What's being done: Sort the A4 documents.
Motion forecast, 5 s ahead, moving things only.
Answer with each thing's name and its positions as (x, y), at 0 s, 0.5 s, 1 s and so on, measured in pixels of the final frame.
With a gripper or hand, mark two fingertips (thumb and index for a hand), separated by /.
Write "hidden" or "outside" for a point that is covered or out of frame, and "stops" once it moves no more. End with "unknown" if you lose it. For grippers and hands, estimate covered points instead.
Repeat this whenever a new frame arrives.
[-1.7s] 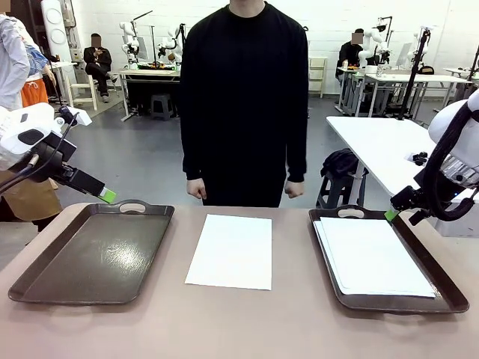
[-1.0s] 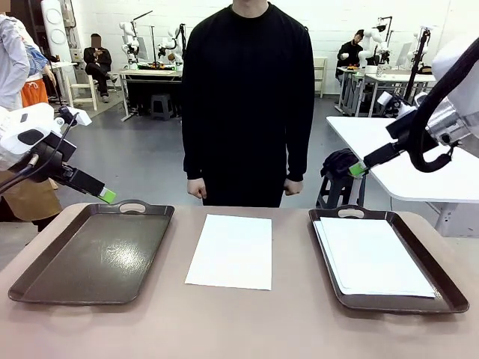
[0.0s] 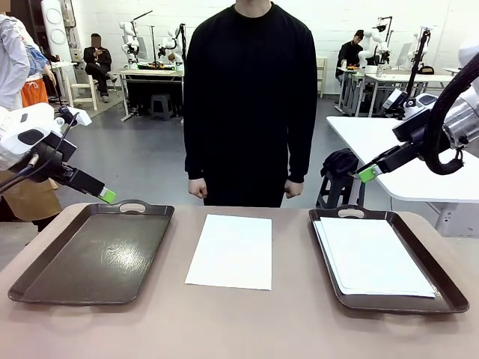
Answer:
white A4 sheet: (234, 251) (234, 251) (234, 251) (234, 252) (234, 252) (234, 252) (232, 242) (227, 216) (222, 190) (217, 184) (212, 182)
hand on the left: (205, 197)/(201, 197) (204, 198)/(200, 199) (206, 193)/(194, 201) (216, 215)/(194, 219) (218, 221)/(196, 224) (216, 221)/(199, 226) (214, 213)/(202, 218) (210, 195)/(206, 196) (205, 176)/(210, 173) (198, 171)/(207, 165) (192, 169)/(203, 161)
hand on the right: (285, 192)/(289, 197) (285, 194)/(288, 199) (276, 180)/(280, 184) (264, 199)/(274, 211) (257, 211)/(273, 222) (252, 218)/(273, 227) (249, 214)/(270, 222) (251, 195)/(266, 202) (253, 175)/(261, 182) (299, 183)/(314, 190) (346, 195)/(369, 203)

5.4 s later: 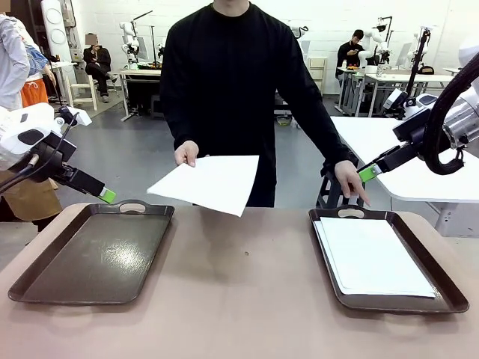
white A4 sheet: (210, 182) (216, 178) (222, 176) (228, 174) (233, 173) (235, 172) (235, 173) (234, 173) (233, 175) (232, 178) (233, 181)
hand on the left: (192, 166)/(204, 158) (199, 163)/(210, 155) (204, 161)/(215, 153) (207, 160)/(218, 152) (211, 159)/(221, 150) (212, 159)/(222, 150) (212, 159)/(222, 150) (212, 159)/(222, 150) (210, 159)/(214, 156) (208, 160)/(204, 164) (205, 165)/(203, 170)
robot's right gripper: (359, 176)/(360, 177) (358, 185)/(356, 183) (328, 210)/(324, 187) (294, 192)/(294, 164) (277, 194)/(277, 165) (266, 193)/(265, 164) (259, 184)/(261, 158) (256, 180)/(257, 166) (255, 173)/(255, 172) stops

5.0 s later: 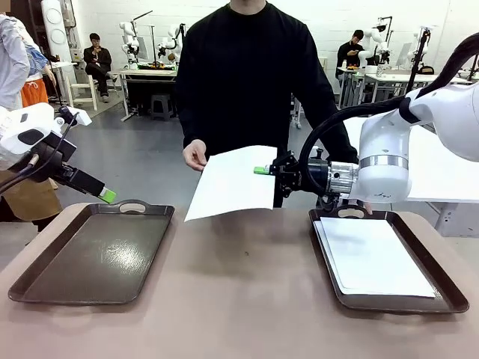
white A4 sheet: (233, 181) (250, 187) (246, 188) (248, 187) (253, 182) (258, 178) (298, 191) (338, 204) (348, 226) (354, 258) (368, 250)
hand on the left: (205, 165)/(203, 170) (204, 201)/(198, 204) (197, 199)/(192, 202) (203, 201)/(198, 202) stops
robot's right gripper: (254, 171)/(254, 171) (254, 171)/(254, 170) (254, 171)/(254, 170) (254, 171)/(254, 170) (254, 171)/(254, 170) (270, 162)/(270, 162) (333, 159)/(333, 158) (341, 183)/(341, 182) (355, 210)/(355, 210) (367, 240)/(367, 239) (377, 233)/(377, 233)

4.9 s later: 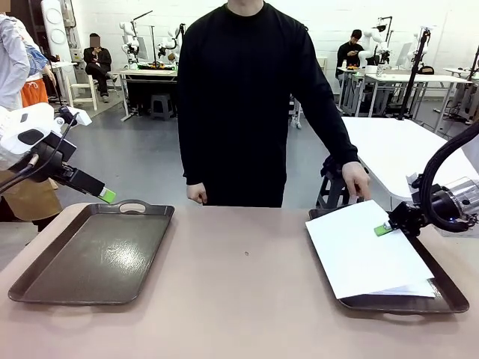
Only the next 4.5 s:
white A4 sheet: (366, 250) (375, 249) (378, 252) (377, 253) (376, 255) (375, 256) stops
hand on the right: (353, 197)/(370, 207) (356, 198)/(373, 206) (358, 197)/(377, 206) (358, 197)/(377, 205) (352, 192)/(369, 199) (345, 186)/(359, 192) (338, 181)/(350, 185) (319, 184)/(328, 188) (296, 189)/(303, 194) (273, 194)/(278, 200)
robot's right gripper: (376, 234)/(375, 234) (384, 234)/(384, 234) (392, 237)/(391, 236) (391, 240)/(389, 238) (396, 237)/(387, 229) (409, 240)/(390, 229) (417, 238)/(395, 228) stops

